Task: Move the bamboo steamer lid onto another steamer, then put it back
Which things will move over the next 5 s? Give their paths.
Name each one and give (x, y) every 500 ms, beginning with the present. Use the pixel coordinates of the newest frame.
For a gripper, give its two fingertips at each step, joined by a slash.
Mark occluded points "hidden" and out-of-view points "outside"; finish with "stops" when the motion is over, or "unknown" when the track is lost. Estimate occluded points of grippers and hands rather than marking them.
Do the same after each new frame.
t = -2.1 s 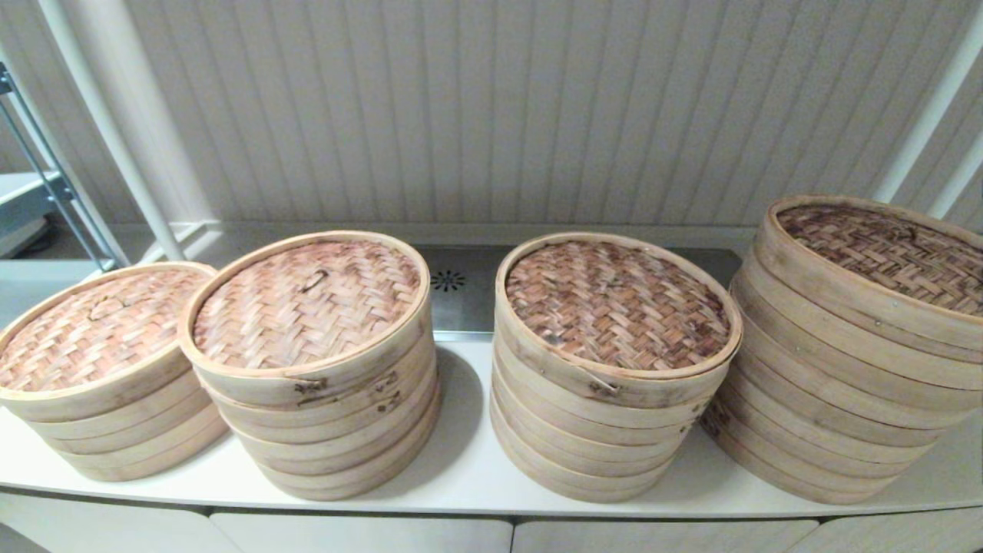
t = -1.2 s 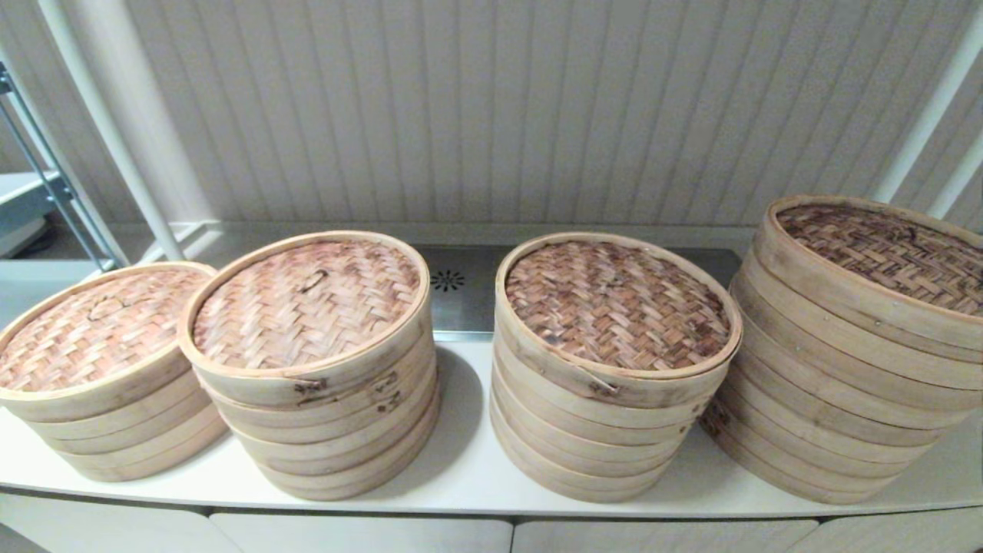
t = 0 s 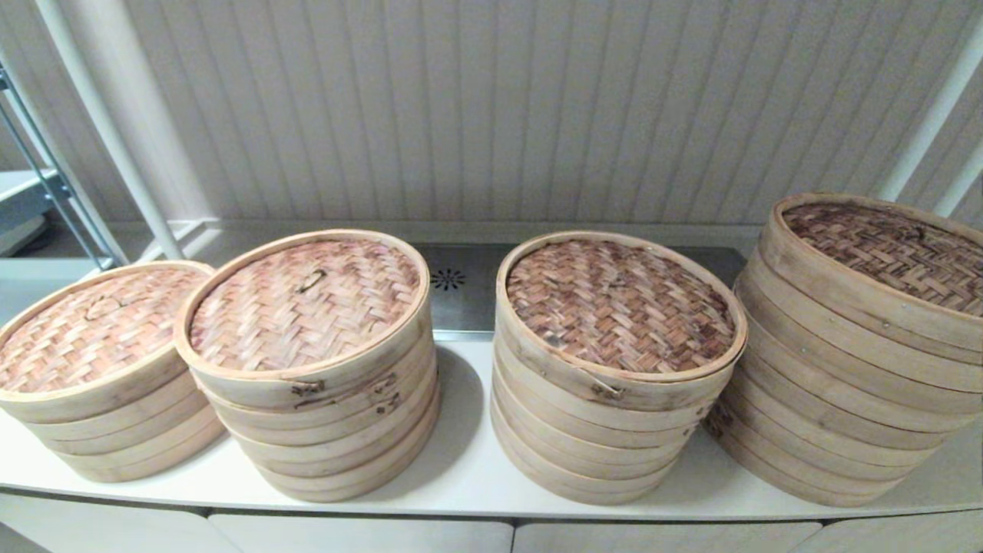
robot's right gripper: outside (944, 185)/(947, 188) (911, 174)/(962, 210) (892, 188)/outside (876, 198)/outside (862, 193)/(974, 231) (849, 196)/(965, 237) (842, 208)/(957, 248) (847, 220)/(927, 248) (877, 233)/(881, 234) (876, 228)/(880, 230)

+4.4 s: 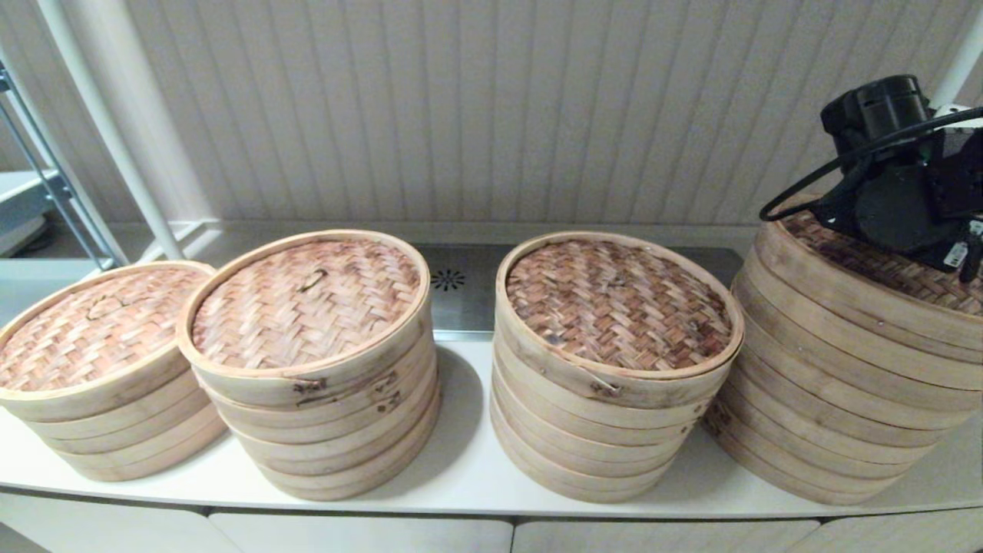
dark woven bamboo steamer lid: (895, 269) (898, 264) (901, 259) (901, 248) (894, 239) (888, 231) (865, 233) (838, 233) (822, 232) (780, 234) (725, 240)
robot's right gripper: (875, 232)/(888, 236) (874, 232)/(878, 233) (886, 213)/(890, 214) (897, 196)/(901, 198) (900, 187)/(904, 188) (885, 176)/(890, 178) (858, 176)/(862, 178) (830, 176)/(835, 177) (809, 174)/(814, 175) (765, 176)/(769, 177) (704, 184)/(708, 185)

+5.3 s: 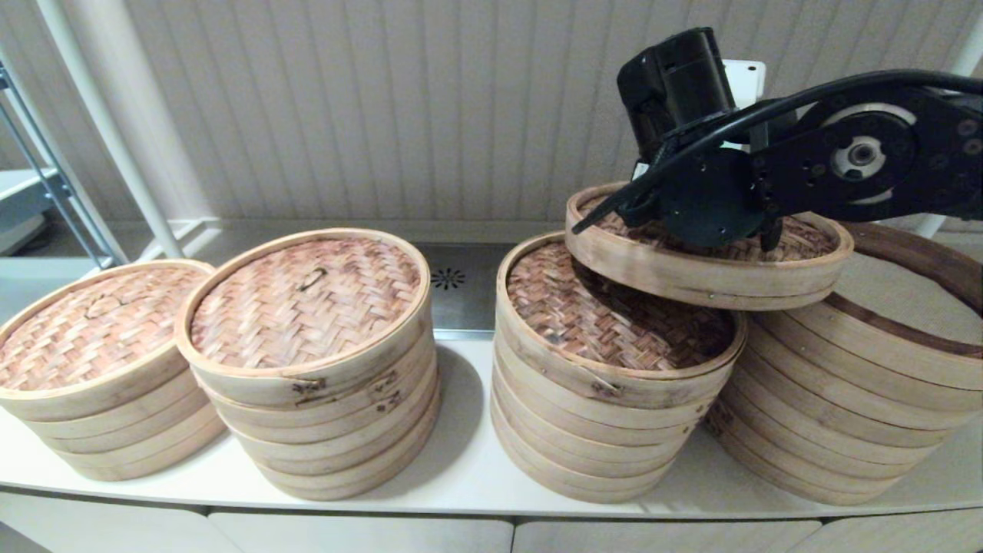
dark woven bamboo steamer lid: (708, 243) (666, 251) (647, 260) (629, 268) (627, 275) stops
robot's right gripper: (682, 188)/(686, 189) (646, 200)/(649, 201) (627, 207)/(630, 207) (609, 218)/(613, 218) (611, 226)/(614, 226) (607, 230)/(611, 230) (605, 228)/(609, 228) (608, 229)/(612, 229) (609, 229)/(612, 229) (588, 225)/(637, 229) (631, 166)/(725, 177)

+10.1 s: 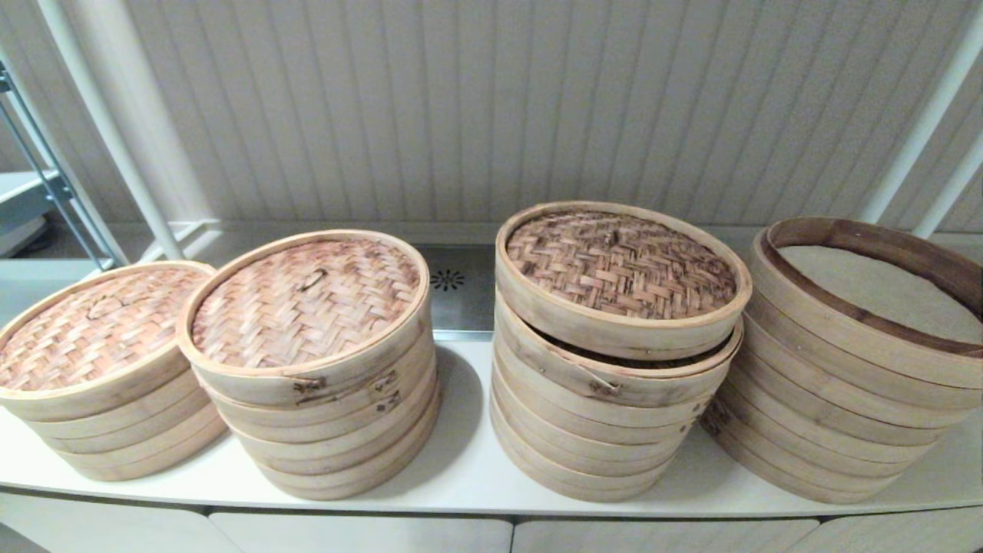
light woven bamboo steamer lid: (111, 336) (111, 336) (111, 336) (111, 336) (111, 336) (111, 336) (111, 336) (110, 335) (95, 319) (81, 302) (70, 278)
robot's left gripper: outside outside outside (17, 303)/(44, 306) (43, 310)/(98, 317) (62, 303)/(123, 311) (94, 300)/(121, 304) (109, 303)/(110, 303) (98, 284)/(99, 284) (72, 261)/(73, 261) (57, 240)/(58, 240)

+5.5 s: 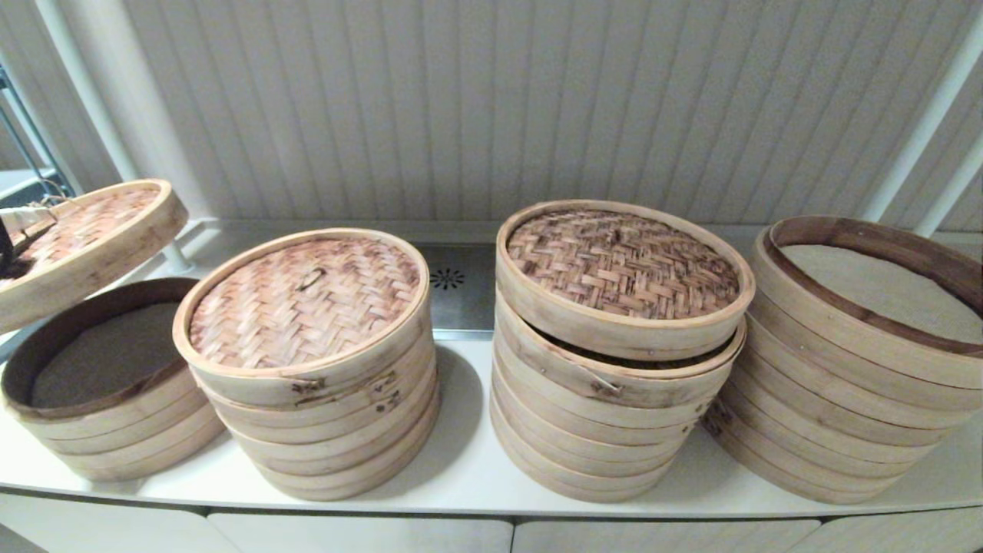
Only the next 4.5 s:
light woven bamboo steamer lid: (60, 255) (98, 243) (138, 226) (187, 242) (231, 258) (251, 266) (271, 274) (288, 280) (296, 280) (298, 281)
robot's left gripper: (43, 213)/(45, 213) (96, 195)/(97, 194) (140, 174)/(141, 174) (206, 180)/(207, 180) (246, 208)/(247, 208) (263, 221)/(264, 221) (283, 215)/(284, 215) (295, 229)/(296, 230) stops

